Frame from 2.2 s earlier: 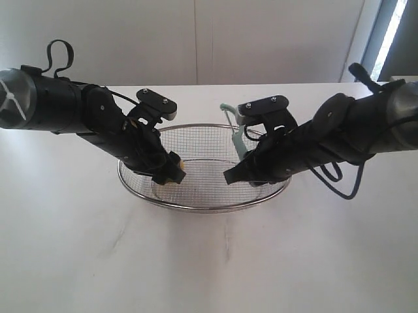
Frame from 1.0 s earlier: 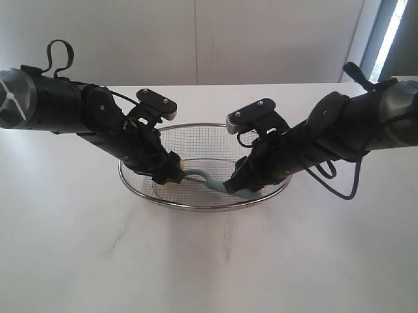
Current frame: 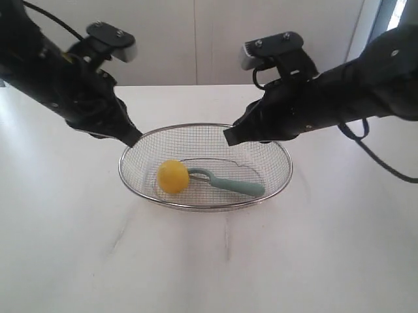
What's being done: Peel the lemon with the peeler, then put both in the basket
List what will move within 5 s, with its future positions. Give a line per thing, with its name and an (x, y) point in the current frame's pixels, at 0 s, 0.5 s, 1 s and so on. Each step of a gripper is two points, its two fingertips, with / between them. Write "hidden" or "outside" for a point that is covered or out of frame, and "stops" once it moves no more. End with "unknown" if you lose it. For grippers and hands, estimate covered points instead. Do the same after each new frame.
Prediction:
robot's left gripper: (131, 136)/(133, 137) (11, 172)/(13, 174) outside outside outside outside outside outside outside outside outside
robot's right gripper: (235, 130)/(241, 128) (298, 177)/(298, 177) (340, 192)/(340, 192) (340, 192)/(340, 192) (362, 176)/(362, 176) outside outside outside outside outside outside

